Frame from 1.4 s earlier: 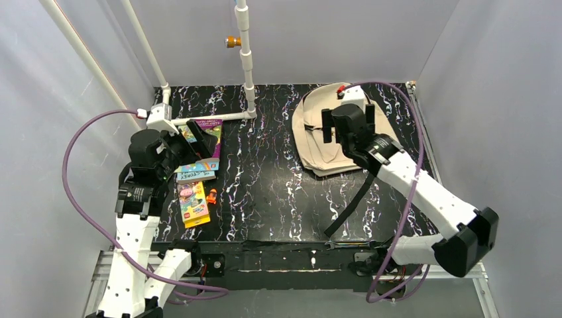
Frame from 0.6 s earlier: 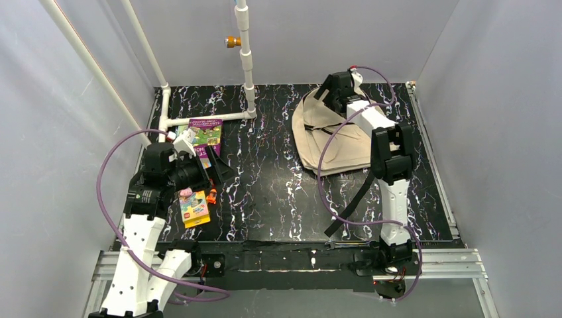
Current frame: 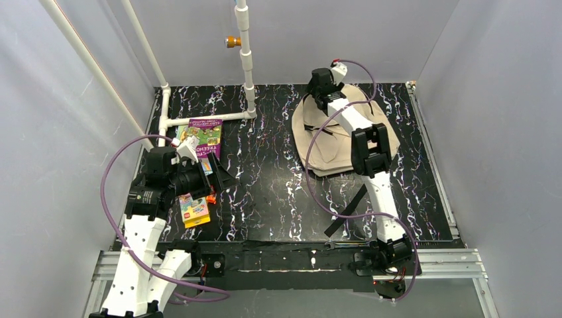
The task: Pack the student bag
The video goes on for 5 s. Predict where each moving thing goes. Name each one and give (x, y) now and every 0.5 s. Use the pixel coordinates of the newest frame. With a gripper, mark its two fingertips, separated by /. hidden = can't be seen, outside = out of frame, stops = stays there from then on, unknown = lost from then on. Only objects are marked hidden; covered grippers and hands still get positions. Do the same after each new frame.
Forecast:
beige backpack: (342, 132) (346, 151) (350, 170) (353, 184) (345, 179) (323, 164) (318, 162) stops
robot's left gripper: (218, 186)/(237, 183) (218, 189)/(237, 186) (230, 188)/(245, 182) (263, 184)/(280, 180) (302, 175)/(318, 173) (295, 188)/(295, 188) (291, 191)/(291, 191) (286, 192)/(301, 190) (302, 186)/(317, 184) (307, 207)/(318, 205) (307, 206)/(317, 205)
robot's right gripper: (313, 85)/(327, 94) (310, 118)/(311, 118) (312, 191)/(313, 186) (307, 181)/(331, 167) (365, 163)/(388, 173) (350, 171)/(364, 176) (328, 142)/(344, 145) (339, 173)/(346, 174) (341, 197)/(341, 197) (344, 194)/(345, 195) (337, 176)/(344, 176)

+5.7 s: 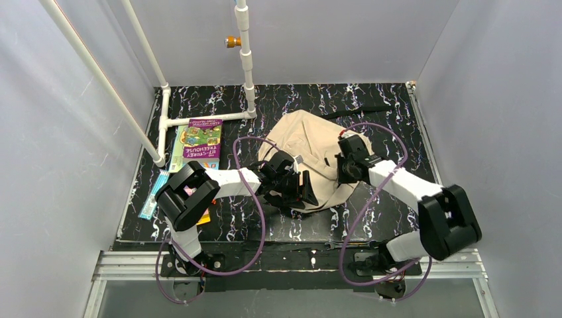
robot's left gripper: (307, 206)/(317, 205) (301, 203)/(316, 202) (277, 188)/(298, 190) (265, 192)/(284, 189) (276, 191)/(280, 190) (281, 191)/(281, 191) (273, 185)/(281, 184) (267, 176)/(285, 183) (309, 190)/(325, 192) (313, 198)/(321, 201) (312, 202)/(312, 202)
robot's right gripper: (341, 179)/(341, 179) (334, 179)/(334, 179) (334, 178)/(341, 177) (333, 179)/(338, 178) (336, 179)/(336, 179) (298, 190)/(298, 190) (303, 186)/(303, 186) (303, 188)/(312, 189) (339, 184)/(359, 195) (330, 201)/(347, 211) (321, 200)/(334, 215)

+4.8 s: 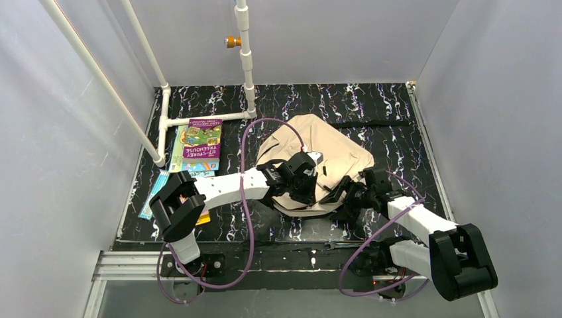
beige backpack: (316, 165) (318, 164) (318, 164) (318, 164) (318, 165) (318, 168) (321, 170) (325, 172) (328, 173) (328, 171) (331, 168)
robot's left gripper: (317, 202)/(317, 202) (310, 201)/(310, 201) (277, 184)/(277, 184) (280, 187)/(280, 187) (280, 184)/(280, 184) (265, 174)/(265, 174) (264, 164)/(264, 164) (274, 151)/(274, 151) (249, 155)/(266, 152) (287, 183)/(295, 182) (295, 180)/(302, 178)
robot's right gripper: (321, 201)/(331, 216) (327, 203)/(327, 203) (343, 197)/(345, 199) (310, 179)/(329, 172) (291, 183)/(293, 181) (303, 188)/(303, 188) (307, 188)/(307, 188) (310, 184)/(310, 184) (317, 159)/(317, 159) (314, 148)/(314, 148) (323, 138)/(323, 138)

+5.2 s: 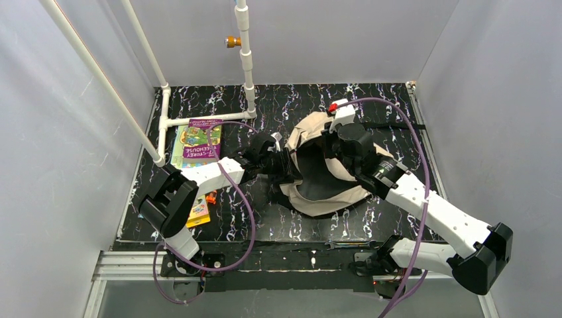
purple and green Treehouse book: (197, 145) (197, 145) (197, 145) (197, 145) (197, 145) (204, 143) (213, 141) (219, 145) (226, 142) (231, 126) (230, 128)
robot's left gripper: (296, 180)/(302, 178) (248, 169)/(268, 164) (208, 173)/(232, 170) (203, 184)/(228, 181) (200, 157)/(226, 153) (180, 139)/(203, 134) (195, 147)/(211, 141) (201, 153)/(216, 147) (198, 150)/(219, 141) (212, 162)/(225, 149) (234, 157)/(240, 146)
robot's right gripper: (322, 136)/(322, 136) (322, 139)/(323, 139) (259, 149)/(280, 143) (221, 156)/(239, 159) (221, 151)/(238, 154) (225, 147)/(239, 151) (222, 148)/(236, 152) (222, 147)/(230, 151) (232, 153)/(235, 156) (242, 144)/(244, 148) (239, 141)/(240, 146)

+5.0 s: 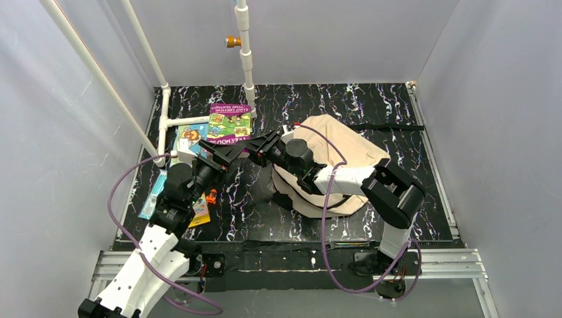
beige backpack: (329, 166) (329, 166) (329, 166) (329, 166) (329, 166) (329, 166) (329, 166) (325, 165) (320, 164) (313, 164) (306, 163)
purple and green Treehouse book: (230, 128) (222, 132) (218, 133) (204, 142) (192, 152) (215, 176) (223, 177) (245, 177) (268, 175) (274, 176) (274, 170)
robot's left gripper: (237, 159)/(242, 147) (224, 157)/(227, 144) (215, 156)/(215, 148) (213, 156)/(214, 154) (194, 164)/(197, 162) (211, 184)/(215, 182) (220, 186)/(223, 184) (238, 180)/(241, 178) (257, 182)/(258, 180) (261, 182)/(263, 179) (271, 171)/(273, 168)
robot's right gripper: (239, 141)/(239, 145) (232, 145)/(232, 149) (228, 146)/(227, 151) (232, 153)/(236, 163) (282, 185)/(302, 170) (299, 188)/(310, 176) (306, 183)/(314, 175) (310, 165)/(310, 165) (307, 150)/(307, 150) (302, 147)/(302, 147) (295, 148)/(295, 148)

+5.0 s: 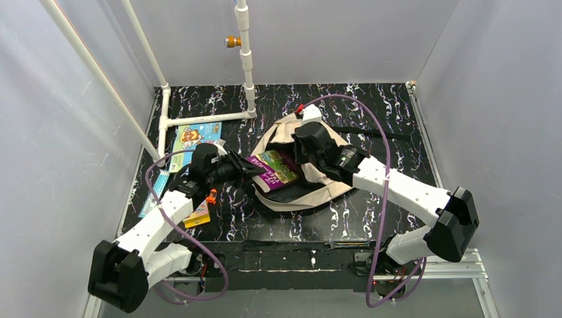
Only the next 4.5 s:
purple and green Treehouse book: (273, 170) (284, 165) (296, 160) (303, 159) (300, 162) hidden hidden hidden hidden hidden
light blue cartoon book: (196, 148) (196, 148) (196, 148) (196, 148) (196, 148) (196, 148) (196, 148) (196, 148) (201, 146) (216, 148)
robot's left gripper: (264, 175)/(265, 172) (287, 169)/(289, 166) (299, 153)/(301, 151) (291, 162)/(303, 153) (267, 169)/(285, 161) (208, 174)/(232, 171) (194, 187)/(218, 183) (195, 191)/(218, 186) (195, 192)/(218, 187) (200, 195)/(221, 182)
robot's right gripper: (296, 148)/(296, 148) (294, 148)/(295, 148) (296, 147)/(296, 147) (307, 146)/(307, 146) (306, 148)/(308, 147) (253, 169)/(270, 160) (211, 147)/(227, 150) (210, 144)/(218, 149) (214, 143)/(214, 143) (218, 132)/(218, 132)

